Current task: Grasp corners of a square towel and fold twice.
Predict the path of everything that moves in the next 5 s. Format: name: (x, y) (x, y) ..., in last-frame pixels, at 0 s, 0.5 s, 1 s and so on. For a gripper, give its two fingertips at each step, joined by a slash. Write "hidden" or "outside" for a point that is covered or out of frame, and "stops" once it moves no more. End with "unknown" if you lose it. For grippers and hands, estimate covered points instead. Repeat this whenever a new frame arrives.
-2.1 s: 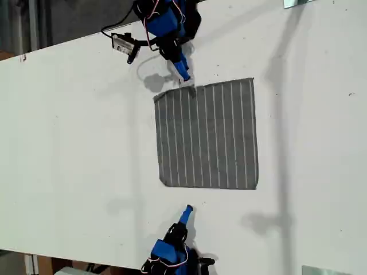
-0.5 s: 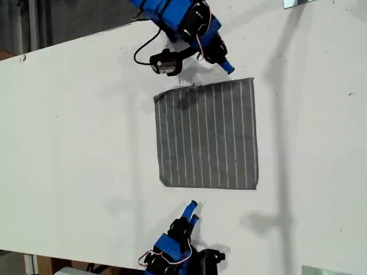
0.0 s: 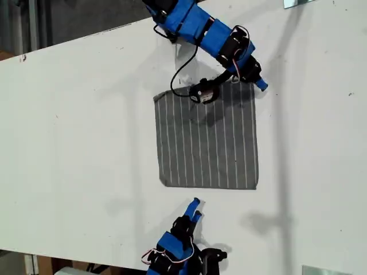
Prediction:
gray striped towel: (207, 136) (207, 136) (207, 136) (207, 136) (207, 136) (207, 138) (208, 139) (208, 139) (208, 139) (205, 138) (194, 137)
left gripper: (264, 88)/(252, 81) (250, 88)/(243, 82) (250, 88)/(244, 83) (246, 87)/(244, 84) (246, 88)/(244, 85) (248, 95)/(246, 93) (249, 97)/(246, 94) (250, 98)/(247, 95) (249, 97)/(246, 94) (239, 96)/(237, 94) (210, 103)/(210, 99)
right gripper: (197, 199)/(199, 213) (198, 199)/(200, 212) (200, 200)/(201, 213) (208, 198)/(208, 211) (228, 187)/(224, 200) (236, 180)/(233, 193) (249, 179)/(244, 191) (252, 182)/(249, 190) (249, 184)/(248, 188) (238, 182)/(237, 186) (206, 177)/(205, 182)

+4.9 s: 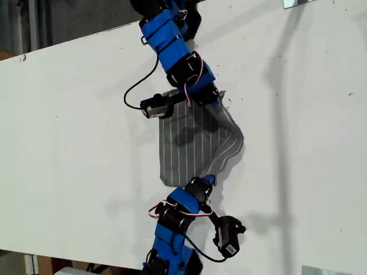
gray striped towel: (197, 137) (185, 137) (179, 137) (178, 136) (179, 136) (179, 136) (179, 138) (179, 141) (179, 143) (181, 134) (178, 119)
left gripper: (218, 103)/(218, 99) (187, 104)/(187, 100) (174, 95)/(175, 92) (174, 91)/(176, 88) (183, 93)/(184, 87) (184, 97)/(185, 84) (184, 101)/(184, 84) (182, 105)/(181, 89) (180, 109)/(179, 94) (181, 96)/(181, 90) (172, 81)/(173, 77)
right gripper: (213, 177)/(212, 182) (187, 178)/(187, 183) (174, 181)/(174, 185) (173, 181)/(173, 184) (178, 181)/(179, 186) (181, 174)/(180, 186) (182, 173)/(180, 191) (180, 179)/(179, 198) (177, 185)/(177, 205) (178, 185)/(178, 205) (187, 179)/(186, 199)

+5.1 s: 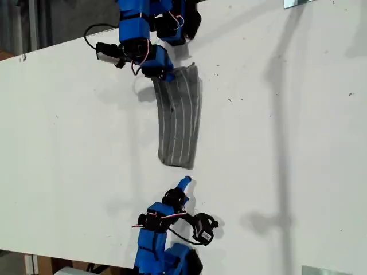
gray striped towel: (178, 117) (173, 103) (170, 109) (171, 114) (172, 119) (172, 124) stops
left gripper: (171, 79)/(171, 75) (165, 67)/(165, 62) (149, 81)/(150, 77) (151, 94)/(152, 90) (158, 114)/(158, 110) (165, 136)/(164, 132) (149, 120)/(147, 108) (168, 94)/(168, 82) (168, 88)/(175, 75) (168, 86)/(178, 72) (170, 86)/(179, 72)
right gripper: (189, 178)/(187, 198) (194, 171)/(191, 190) (190, 172)/(187, 192) (170, 205)/(177, 218) (170, 206)/(178, 217) (172, 205)/(179, 215) (174, 205)/(180, 214) (175, 204)/(181, 214) (177, 204)/(181, 214) (179, 204)/(182, 212) (181, 204)/(183, 209)

